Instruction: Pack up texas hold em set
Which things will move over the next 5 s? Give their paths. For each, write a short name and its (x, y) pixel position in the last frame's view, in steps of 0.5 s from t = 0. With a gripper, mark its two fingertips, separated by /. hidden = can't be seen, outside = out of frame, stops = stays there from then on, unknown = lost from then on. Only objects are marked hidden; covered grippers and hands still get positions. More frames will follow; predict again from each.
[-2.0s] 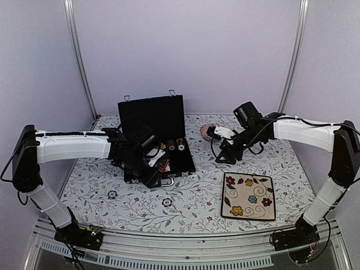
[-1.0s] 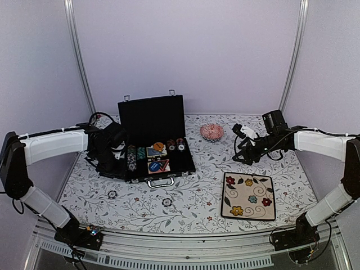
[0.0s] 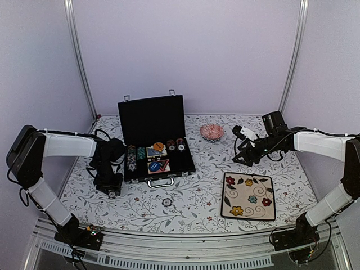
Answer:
black and white poker chip: (112, 195) hidden hidden (145, 202) stops
robot's left gripper: (108, 193)/(119, 194) (117, 196)/(125, 198) (146, 204)/(153, 207) (156, 194)/(165, 199) (162, 197)/(170, 204) (164, 199)/(172, 206) (164, 199)/(171, 208) (165, 201)/(171, 208) (159, 198)/(165, 204) (133, 167)/(140, 172) (127, 162)/(133, 166)

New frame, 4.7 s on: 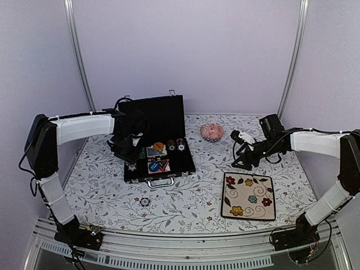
robot's left gripper: (125, 159)/(133, 163) (127, 162)/(134, 166) (125, 162)/(134, 167) (124, 159)/(134, 163) (149, 178)/(158, 185) (142, 198)/(151, 205) (141, 200)/(150, 207) (142, 199)/(149, 205) (136, 170)/(143, 175) (129, 159)/(136, 162) (127, 163)/(135, 166)

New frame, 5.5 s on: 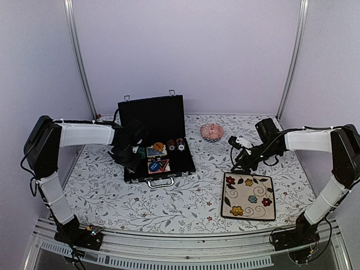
black poker case: (156, 141) (156, 141) (156, 141) (156, 141) (156, 141) (156, 141) (156, 141) (157, 147) (158, 154) (159, 159) (159, 159)
robot's left gripper: (125, 163)/(135, 168) (122, 166)/(133, 171) (121, 166)/(131, 171) (120, 166)/(130, 170) (112, 112)/(125, 113) (101, 99)/(109, 93) (118, 106)/(123, 100) (126, 131)/(131, 126) (132, 134)/(138, 132) (150, 151)/(153, 151) (149, 162)/(151, 162)
robot's right gripper: (232, 171)/(236, 161) (232, 171)/(236, 161) (232, 171)/(236, 161) (232, 171)/(236, 161) (231, 171)/(236, 161) (232, 170)/(236, 160) (232, 170)/(236, 160) (232, 170)/(236, 160) (214, 169)/(219, 155) (195, 159)/(201, 152) (189, 172)/(195, 167)

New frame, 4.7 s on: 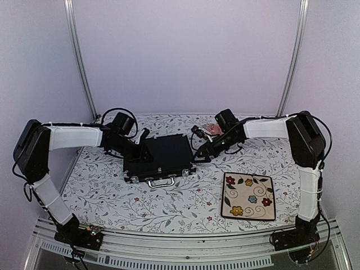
robot's left gripper: (150, 160)/(153, 160) (149, 162)/(152, 162) (150, 162)/(152, 161) (151, 161)/(153, 161) (152, 160)/(154, 160) (152, 160)/(154, 160) (152, 160)/(155, 160) (152, 160)/(155, 160) (152, 159)/(155, 159) (143, 158)/(147, 158) (133, 174)/(133, 174)
robot's right gripper: (191, 162)/(197, 157) (189, 173)/(195, 169) (188, 172)/(195, 170) (188, 175)/(195, 172) (186, 177)/(194, 168) (189, 173)/(195, 158) (182, 176)/(184, 156) (183, 177)/(182, 157) (180, 174)/(180, 160) (181, 178)/(181, 159) (191, 161)/(195, 143)

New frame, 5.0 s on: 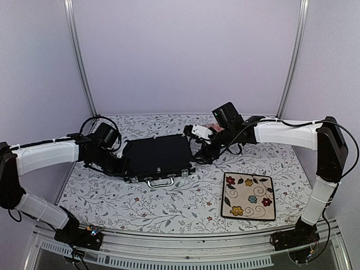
robot's left gripper: (133, 175)/(133, 175) (131, 182)/(131, 182) (131, 173)/(131, 173) (130, 179)/(130, 179) (131, 187)/(131, 187) (131, 176)/(131, 176) (133, 181)/(133, 181) (133, 186)/(133, 186) (130, 180)/(131, 180) (118, 165)/(133, 167) (122, 171)/(135, 171)
robot's right gripper: (192, 161)/(196, 143) (193, 163)/(197, 147) (192, 165)/(196, 148) (192, 166)/(196, 150) (193, 167)/(197, 151) (194, 169)/(197, 153) stops

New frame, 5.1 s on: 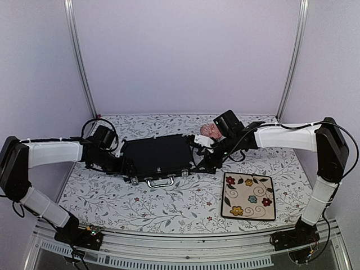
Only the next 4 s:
robot's left gripper: (124, 172)/(137, 172) (127, 173)/(140, 175) (127, 154)/(142, 168) (132, 166)/(139, 185) (132, 164)/(138, 183) (132, 165)/(137, 183) (133, 165)/(138, 182) (132, 147)/(142, 167) (127, 108)/(147, 123)
robot's right gripper: (195, 171)/(198, 155) (195, 172)/(198, 155) (195, 172)/(198, 155) (195, 174)/(198, 157) (195, 174)/(197, 158) (195, 174)/(197, 158) (195, 175)/(197, 158) (199, 165)/(203, 149) (244, 102)/(259, 95)

